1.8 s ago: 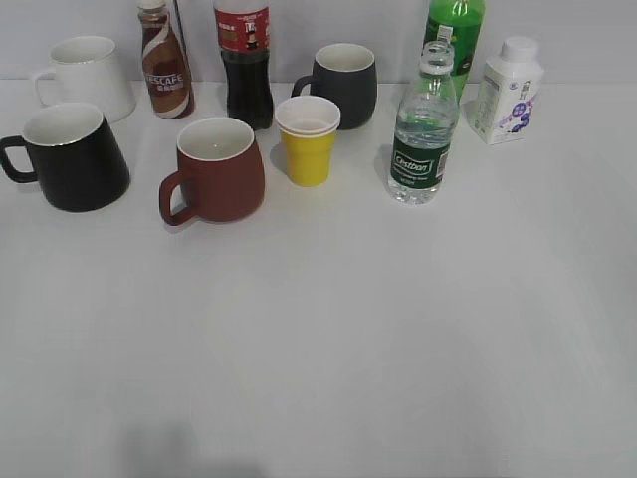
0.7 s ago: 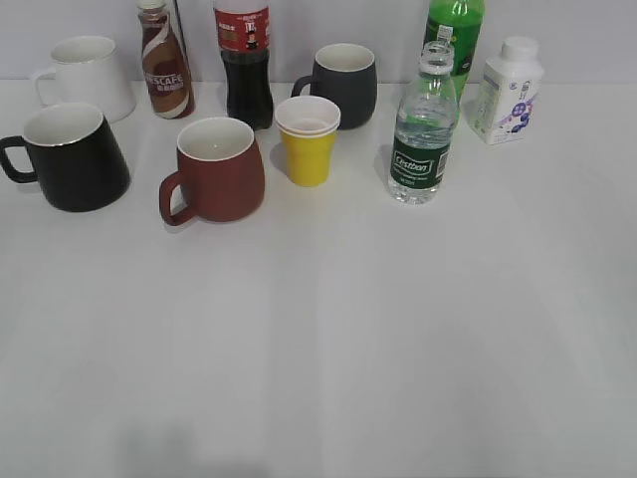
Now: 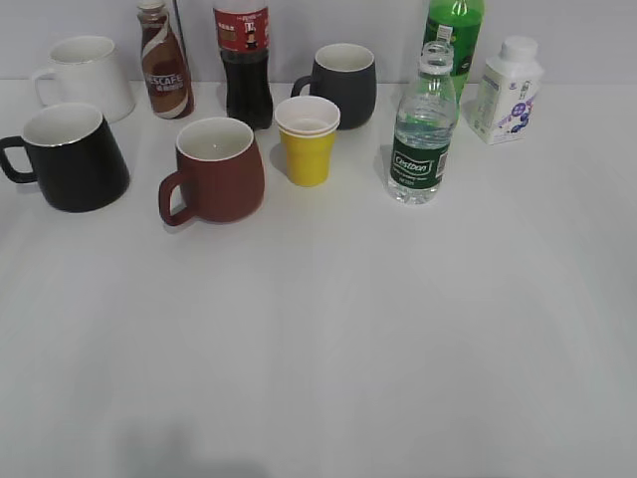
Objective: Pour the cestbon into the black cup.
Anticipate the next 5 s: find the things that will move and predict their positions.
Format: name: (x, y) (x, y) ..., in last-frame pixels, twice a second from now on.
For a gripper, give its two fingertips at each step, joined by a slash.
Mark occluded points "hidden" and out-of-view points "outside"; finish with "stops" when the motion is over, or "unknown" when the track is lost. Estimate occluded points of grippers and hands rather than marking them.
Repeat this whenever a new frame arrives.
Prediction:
black mug: (72, 157) (72, 157) (72, 157) (72, 157) (72, 156) (55, 126) (38, 96) (27, 75) (24, 67) (37, 76) (79, 100)
Cestbon water bottle: (424, 128) (424, 128) (424, 128) (424, 128) (424, 128) (424, 128) (424, 128) (424, 128) (424, 128) (428, 123) (413, 108)
robot's left gripper: outside outside outside outside/(10, 160) (10, 144)/(34, 146) (10, 110)/(13, 111) outside outside outside outside (33, 42)/(37, 44)
robot's right gripper: outside outside outside outside outside outside outside (473, 159)/(533, 148) (412, 185)/(467, 178) (382, 154)/(432, 153) (385, 146)/(425, 133)

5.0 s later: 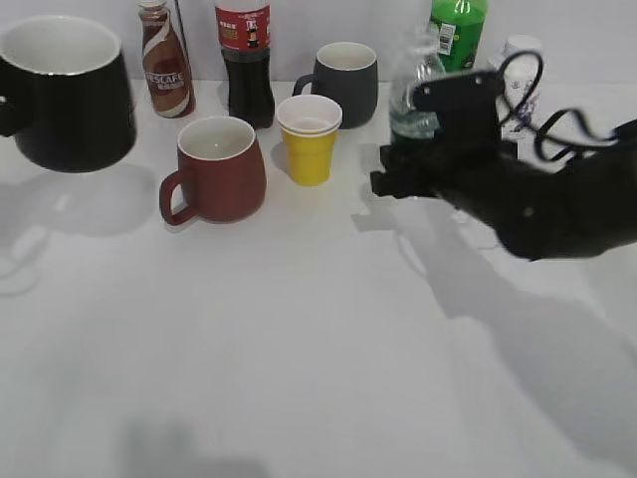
black mug: (66, 94) (227, 168) (259, 210) (259, 211) (259, 213) (259, 213) (243, 177) (164, 158) (74, 143) (88, 170) (90, 173)
Cestbon water bottle: (417, 112) (368, 62) (380, 92) (379, 68) (375, 56) (376, 49) (376, 53) (432, 57) (499, 62) (486, 77) (479, 90)
robot's left gripper: (23, 42)/(26, 43) (204, 111)/(207, 113) (233, 149)/(236, 151) (233, 150)/(236, 152) (232, 150)/(235, 152) (232, 151)/(235, 153) (219, 126)/(222, 128) (20, 6)/(24, 7) (27, 124)/(30, 124) (41, 151)/(45, 151) (29, 167)/(49, 167)
robot's right gripper: (388, 151)/(428, 141) (361, 105)/(385, 54) (371, 111)/(373, 54) (383, 78)/(383, 18) (380, 61)/outside (380, 56)/outside (354, 101)/(385, 55) (407, 65)/(451, 53) (449, 92)/(490, 84) (440, 106)/(480, 99) (433, 122)/(471, 115)

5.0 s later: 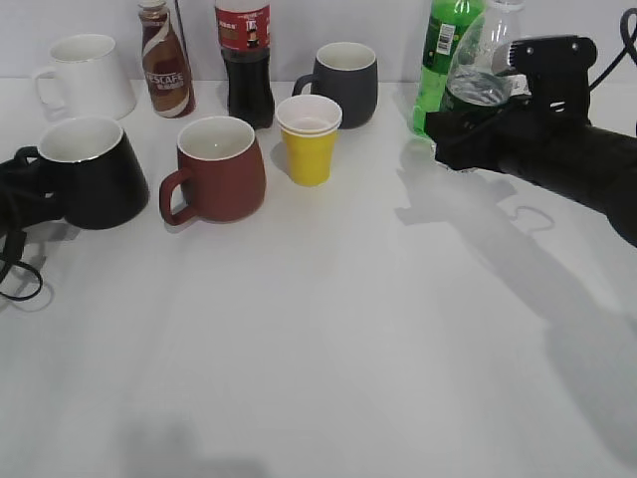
Cestbon water bottle: (479, 90) (472, 97) (470, 99) (457, 118) (446, 134) (442, 139) stops
robot's left gripper: (29, 167)/(49, 167) (18, 179)/(44, 179) (15, 180)/(42, 181) outside/(23, 184) outside/(3, 157) outside outside outside stops
robot's right gripper: (433, 122)/(471, 115) (426, 140)/(462, 133) (428, 135)/(464, 129) (422, 154)/(457, 146) (401, 172)/(444, 159) (437, 72)/(498, 50) (563, 1)/outside outside stops

